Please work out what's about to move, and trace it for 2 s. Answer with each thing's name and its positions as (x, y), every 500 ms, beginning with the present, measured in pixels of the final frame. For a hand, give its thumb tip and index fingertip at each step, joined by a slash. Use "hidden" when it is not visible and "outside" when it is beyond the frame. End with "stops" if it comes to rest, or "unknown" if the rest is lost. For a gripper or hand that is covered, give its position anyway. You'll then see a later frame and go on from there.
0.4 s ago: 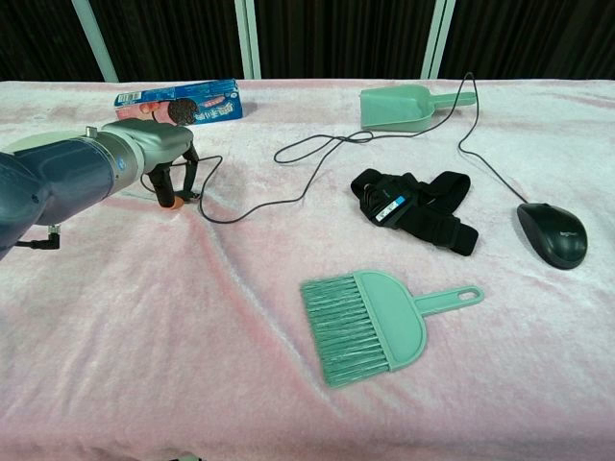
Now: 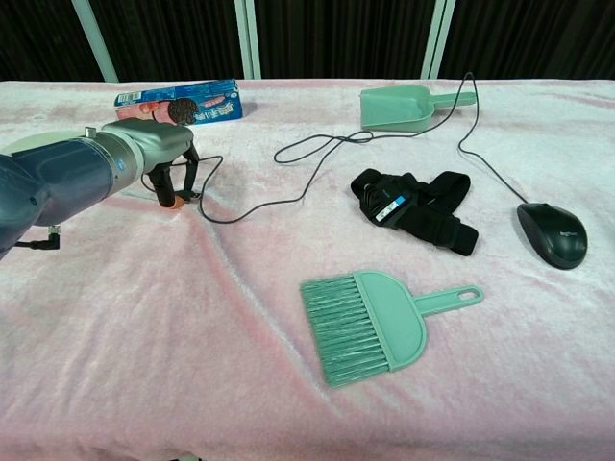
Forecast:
black mouse cable's USB plug: (186, 195) (187, 200) (185, 197) (154, 182) (219, 148)
five-fingered robot hand: (179, 203)/(186, 197) (181, 206)/(188, 202) (177, 204)/(184, 199) (147, 189)/(157, 183) (210, 158)/(222, 140)

